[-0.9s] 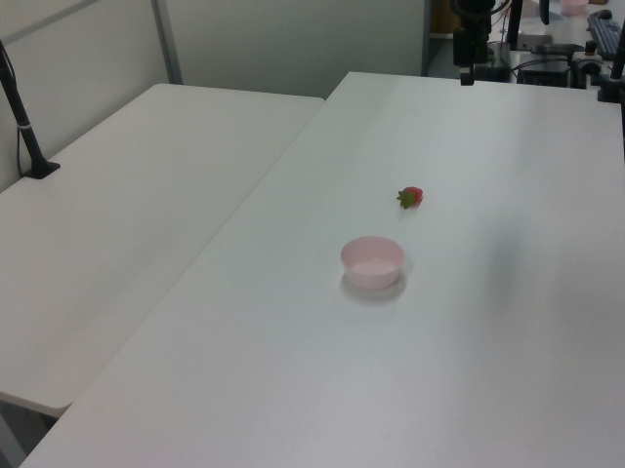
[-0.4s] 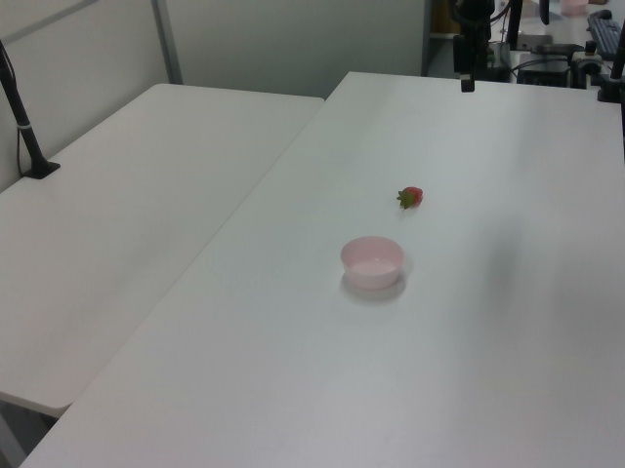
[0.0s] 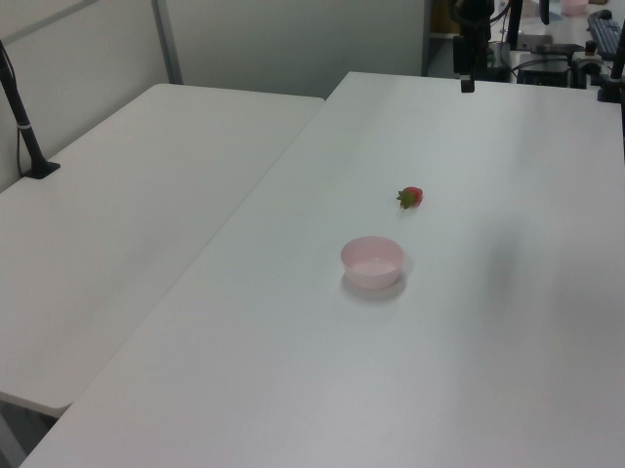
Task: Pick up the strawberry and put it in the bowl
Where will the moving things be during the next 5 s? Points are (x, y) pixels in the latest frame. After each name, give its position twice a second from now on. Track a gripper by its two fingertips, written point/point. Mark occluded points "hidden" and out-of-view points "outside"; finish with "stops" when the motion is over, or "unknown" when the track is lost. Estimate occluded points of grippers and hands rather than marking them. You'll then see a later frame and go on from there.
red strawberry: (411, 197) (411, 197) (411, 197) (411, 197) (411, 197) (410, 197) (412, 188) (405, 197) (385, 231) (369, 249) (366, 258)
gripper: (481, 71)/(469, 92) (458, 88)/(445, 110) (438, 109)/(440, 130) (408, 138)/(423, 157) (400, 169)/(427, 185) (404, 191)/(423, 202) (407, 188)/(419, 197) (408, 189)/(410, 203) (385, 225)/(381, 238) (370, 245)/(364, 258) (369, 246)/(361, 264)

